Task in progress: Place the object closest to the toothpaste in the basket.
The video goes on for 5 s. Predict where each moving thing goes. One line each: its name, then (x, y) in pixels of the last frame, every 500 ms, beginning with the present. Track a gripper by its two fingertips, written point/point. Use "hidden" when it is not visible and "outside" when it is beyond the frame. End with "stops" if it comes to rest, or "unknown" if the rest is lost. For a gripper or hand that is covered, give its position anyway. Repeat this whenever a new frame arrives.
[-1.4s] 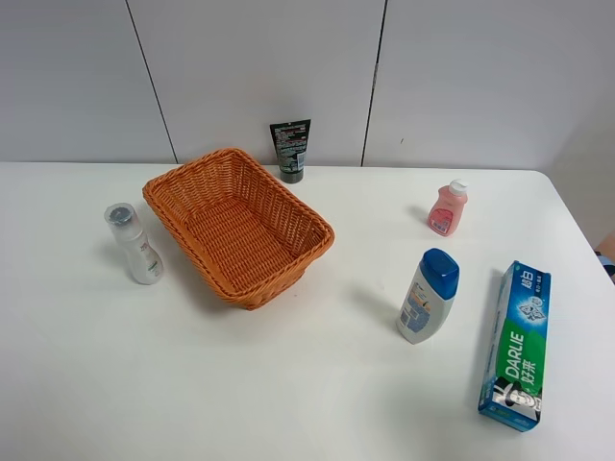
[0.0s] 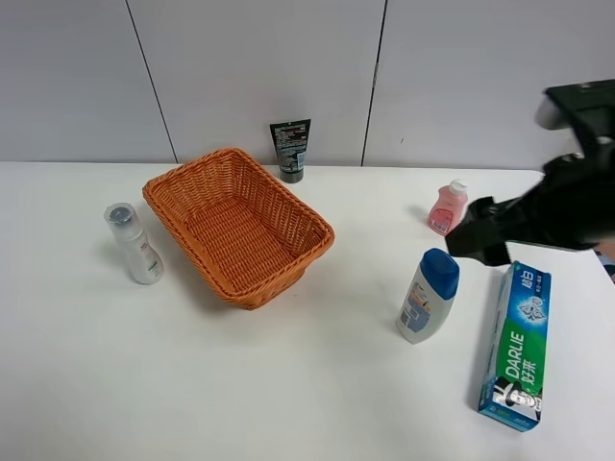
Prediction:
white shampoo bottle with blue cap: (429, 296) (429, 296) (429, 296) (429, 296) (431, 296) (433, 297) (388, 270) (307, 222) (275, 211) (279, 231) (282, 239)
black robot gripper: (454, 252)/(494, 262) (401, 291)/(426, 290) (389, 304)/(410, 299) (383, 306)/(402, 298) (393, 303)/(414, 302) (404, 300)/(428, 307) (365, 274)/(388, 282) (285, 229)/(308, 234) outside outside outside

